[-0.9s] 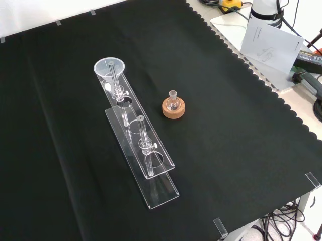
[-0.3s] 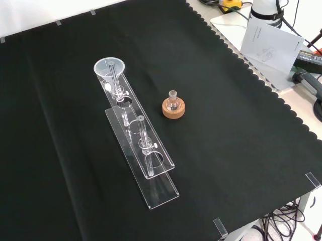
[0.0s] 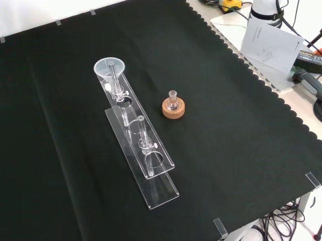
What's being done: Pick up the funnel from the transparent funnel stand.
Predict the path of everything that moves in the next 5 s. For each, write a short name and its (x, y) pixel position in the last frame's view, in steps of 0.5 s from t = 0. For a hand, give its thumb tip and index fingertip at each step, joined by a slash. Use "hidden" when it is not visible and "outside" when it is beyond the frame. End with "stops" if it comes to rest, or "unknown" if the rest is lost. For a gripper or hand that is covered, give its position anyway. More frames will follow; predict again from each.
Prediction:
five-fingered robot hand: outside outside outside (138, 25)/(95, 16) (137, 46)/(89, 38) (136, 57)/(87, 52) (135, 68)/(84, 66) (133, 73)/(82, 71) (131, 73)/(80, 71) (128, 74)/(79, 73) (129, 75)/(84, 77)

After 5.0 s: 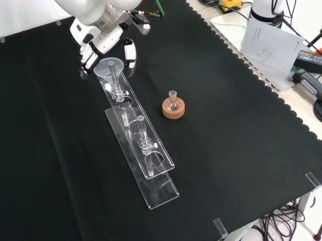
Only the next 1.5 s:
translucent plastic funnel: (109, 72) (112, 70) (117, 54) (121, 41)
five-fingered robot hand: (129, 75)/(84, 77) (129, 72)/(91, 70) (134, 59)/(95, 53) (137, 49)/(98, 39)

